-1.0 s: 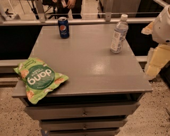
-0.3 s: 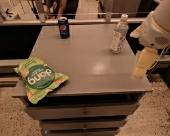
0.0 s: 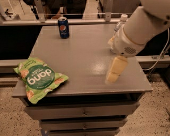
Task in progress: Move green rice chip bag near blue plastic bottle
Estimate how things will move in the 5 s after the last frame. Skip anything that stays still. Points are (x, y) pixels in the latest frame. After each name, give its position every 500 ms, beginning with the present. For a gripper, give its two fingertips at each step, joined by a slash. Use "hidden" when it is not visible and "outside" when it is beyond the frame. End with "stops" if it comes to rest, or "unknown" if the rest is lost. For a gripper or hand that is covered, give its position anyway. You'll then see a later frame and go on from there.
green rice chip bag: (40, 79) (40, 79) (40, 79) (40, 79) (40, 79) (40, 79) (40, 79) (41, 76) (44, 75) (51, 68) (67, 64)
robot gripper: (108, 83)/(108, 43) (83, 84)/(88, 47) (69, 83)/(78, 48) (55, 86)/(67, 54) (40, 85)/(56, 57) (30, 82)/(48, 59) (27, 83)/(44, 62) (30, 80)/(41, 68) (35, 76)/(39, 71) (42, 68)/(45, 64) (58, 64)/(61, 60)

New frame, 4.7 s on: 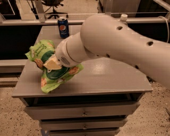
green rice chip bag: (53, 65) (74, 63) (95, 61) (116, 61) (128, 63) (133, 63) stops
robot gripper: (44, 66)/(47, 62) (65, 64)/(68, 60) (86, 61)/(88, 57) (107, 60)/(109, 56) (119, 61)/(121, 57) (124, 61)/(126, 58) (124, 61)/(126, 57) (124, 61)/(126, 57) (122, 64)/(128, 54) (121, 67)/(130, 50) (121, 65)/(133, 45)

